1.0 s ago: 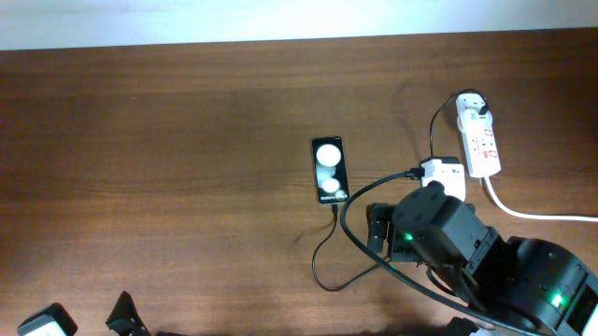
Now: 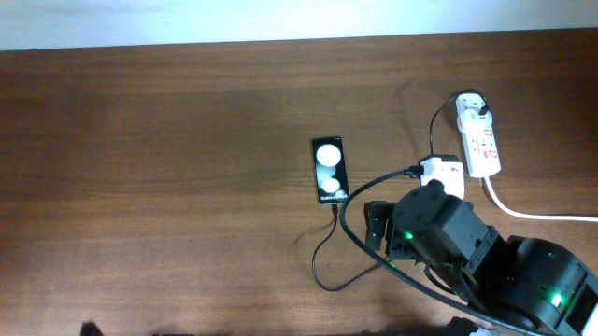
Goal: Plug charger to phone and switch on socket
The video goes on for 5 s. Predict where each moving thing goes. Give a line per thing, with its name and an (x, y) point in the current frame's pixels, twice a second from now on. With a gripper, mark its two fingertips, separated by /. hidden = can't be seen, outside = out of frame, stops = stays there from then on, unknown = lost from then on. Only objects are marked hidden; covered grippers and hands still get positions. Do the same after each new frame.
robot's left gripper: outside/(89, 325) (112, 241)/(151, 213) (135, 220)/(176, 203) (161, 213)/(211, 213) stops
robot's right gripper: (368, 207)/(426, 208) (376, 216)/(434, 216) (377, 219)/(436, 219) (377, 219)/(436, 219) (408, 202)/(409, 202) (507, 178)/(507, 178) (508, 139)/(508, 139) (512, 135)/(512, 135) (490, 131)/(490, 131) (485, 131)/(486, 132) (524, 111)/(524, 111)

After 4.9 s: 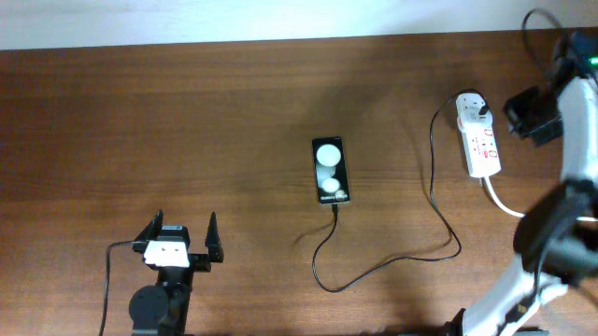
robot's right gripper: (513, 132)/(513, 132) (494, 157)/(538, 185) (476, 147)/(531, 180) (539, 221)/(596, 261) (446, 207)/(500, 202) (415, 199)/(461, 192) (414, 205)/(463, 197) stops

